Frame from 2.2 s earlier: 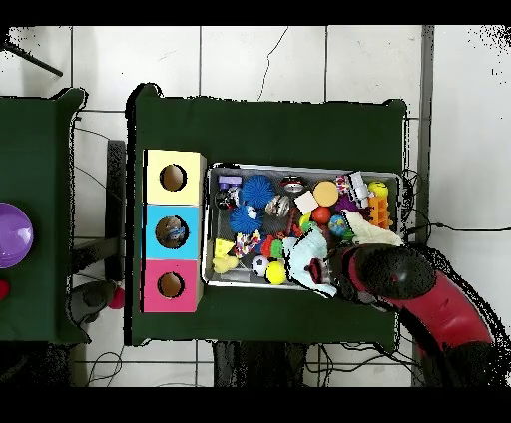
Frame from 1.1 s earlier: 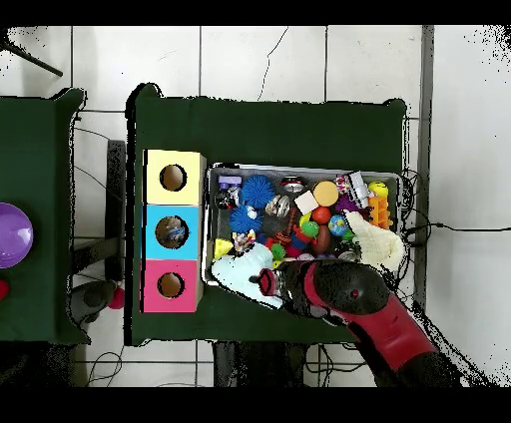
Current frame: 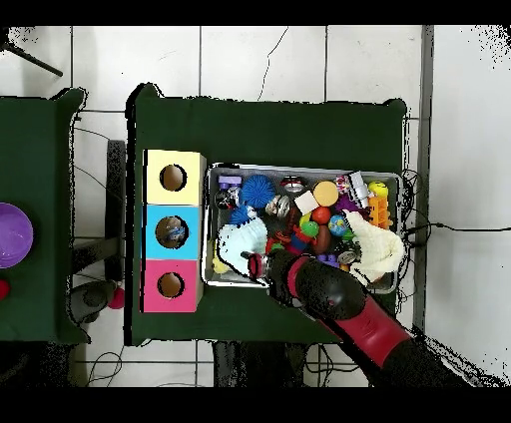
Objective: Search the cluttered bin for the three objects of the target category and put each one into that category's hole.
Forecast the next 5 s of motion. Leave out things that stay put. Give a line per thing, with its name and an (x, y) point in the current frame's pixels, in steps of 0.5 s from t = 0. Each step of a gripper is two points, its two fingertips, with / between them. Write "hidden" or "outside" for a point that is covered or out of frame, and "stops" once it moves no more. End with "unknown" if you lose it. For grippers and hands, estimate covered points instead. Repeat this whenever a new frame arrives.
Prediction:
light blue cloth: (244, 248) (239, 247) (232, 243) (228, 237) stops
green spiky ball: (275, 251) (275, 251) (276, 251) (276, 251) (276, 252) (276, 252) (277, 252) (278, 252) hidden hidden (255, 264)
small soccer ball: hidden hidden hidden hidden hidden (260, 266) (260, 266) (260, 266) (256, 267) (253, 267) (250, 267)
gripper: (250, 252)/(250, 252) (244, 252)/(245, 252) (234, 248)/(234, 248) (217, 248)/(232, 245) (222, 261)/(237, 257) (248, 267)/(262, 259) (277, 254)/(290, 246) (289, 246)/(302, 238) (282, 245)/(295, 238) (276, 250)/(290, 246) (253, 265)/(266, 265)

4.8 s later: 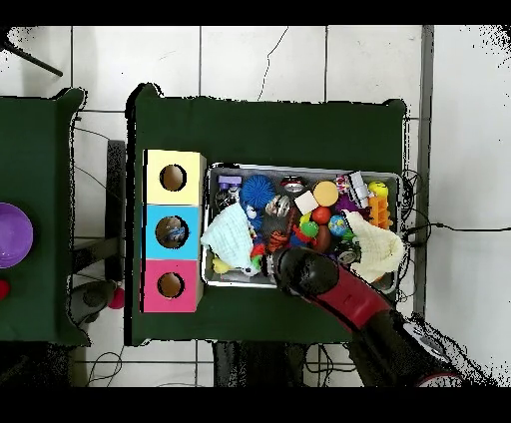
light blue cloth: (229, 237) (230, 235) (231, 234) (233, 231) (238, 228) (239, 224) (239, 222) (239, 222) (234, 224) (223, 227) (222, 231)
multicolored patterned cube: hidden hidden hidden hidden hidden (251, 242) (253, 242) (255, 243) (250, 249) (230, 266) (223, 266)
colorful caterpillar toy: (287, 242) (288, 242) (289, 239) (290, 237) (293, 235) (295, 231) (295, 228) (294, 226) (292, 225) stops
gripper: (265, 260)/(279, 259) (243, 269)/(256, 268) (245, 260)/(259, 258) (256, 249)/(270, 244) (266, 237)/(279, 231) (268, 226)/(282, 221) (270, 211)/(284, 207) (274, 210)/(274, 210) (259, 219)/(259, 219) (229, 245)/(229, 245) (214, 258)/(214, 258)

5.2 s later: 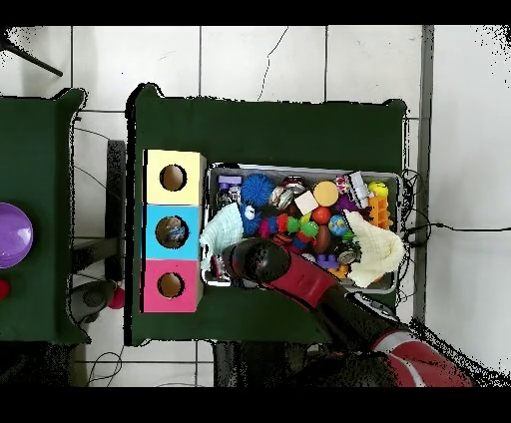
light blue cloth: (221, 232) (224, 225) (228, 220) (233, 221) (234, 227) (247, 237) (270, 245) (288, 246) (300, 246) (319, 240) (337, 236)
green spiky ball: hidden hidden hidden (226, 238) hidden hidden hidden (248, 244) (251, 246) stops
multicolored patterned cube: (220, 267) (235, 251) (246, 239) (255, 238) hidden hidden hidden hidden hidden hidden (329, 262)
gripper: (219, 262)/(219, 262) (237, 238)/(237, 238) (250, 225)/(250, 225) (258, 229)/(258, 229) (250, 251)/(250, 251) (278, 261)/(278, 261) (323, 253)/(323, 253) (345, 244)/(345, 244) (356, 238)/(356, 238) (376, 232)/(376, 232) (394, 225)/(394, 225)

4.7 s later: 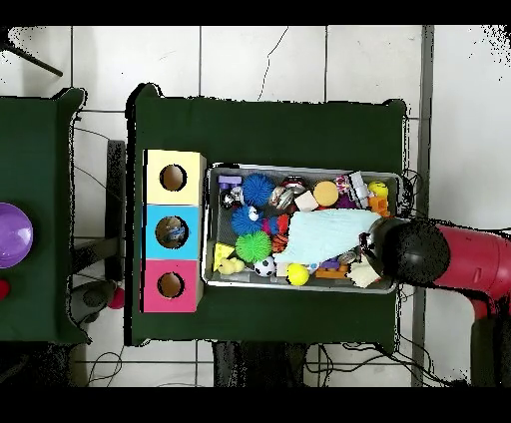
light blue cloth: (329, 236) (343, 236) (345, 233) (328, 229) (306, 222) (285, 227) (264, 234) (245, 237) (222, 241) (208, 240) (209, 242)
yellow tennis ball: (298, 275) (298, 275) (298, 275) (298, 275) (298, 275) hidden hidden hidden hidden (281, 271) (281, 271)
multicolored patterned cube: hidden (329, 262) (336, 258) hidden hidden (311, 243) stops
gripper: (386, 228)/(386, 228) (401, 223)/(401, 223) (392, 222)/(392, 222) (342, 226)/(342, 226) (295, 234)/(295, 234) (266, 249)/(266, 249) (238, 252)/(238, 252) (213, 254)/(213, 254) (193, 259)/(193, 259) (180, 264)/(180, 264) (187, 266)/(187, 266)

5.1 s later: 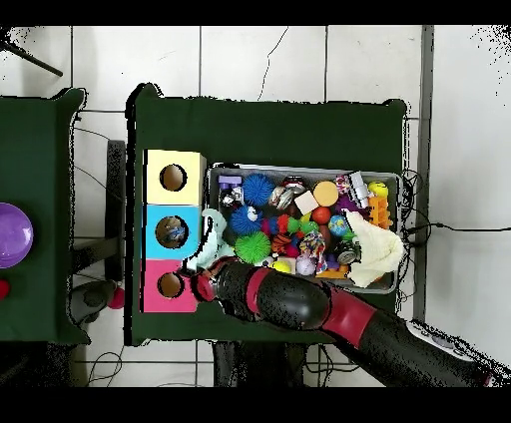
light blue cloth: (209, 243) (217, 238) (220, 240) (223, 239) (225, 237) (227, 238) (228, 239) (229, 239) stops
gripper: (184, 266)/(184, 266) (204, 260)/(204, 260) (221, 250)/(225, 248) (222, 249)/(236, 240) (230, 238)/(245, 230) (242, 218)/(258, 210) (249, 201)/(265, 194) (255, 200)/(271, 193) (276, 206)/(291, 198) (291, 211)/(306, 205) (288, 224)/(303, 220)

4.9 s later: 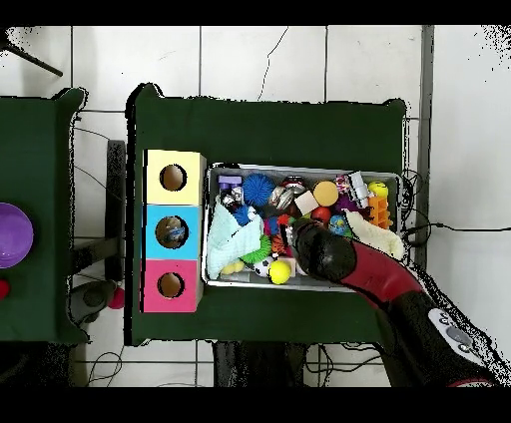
light blue cloth: (232, 239) (232, 239) (231, 237) (231, 237) (232, 239) (232, 239) (231, 240) (225, 238) (216, 243) stops
green spiky ball: (255, 248) (253, 249) (247, 250) hidden hidden hidden hidden (240, 254) (221, 258) stops
gripper: (288, 224)/(303, 220) (267, 235)/(281, 233) (245, 243)/(259, 242) (246, 244)/(259, 240) (251, 244)/(265, 239) (259, 241)/(263, 239) (262, 241)/(262, 241) (240, 239)/(240, 239) (215, 241)/(216, 241) (215, 246)/(215, 246) (226, 248)/(226, 248)

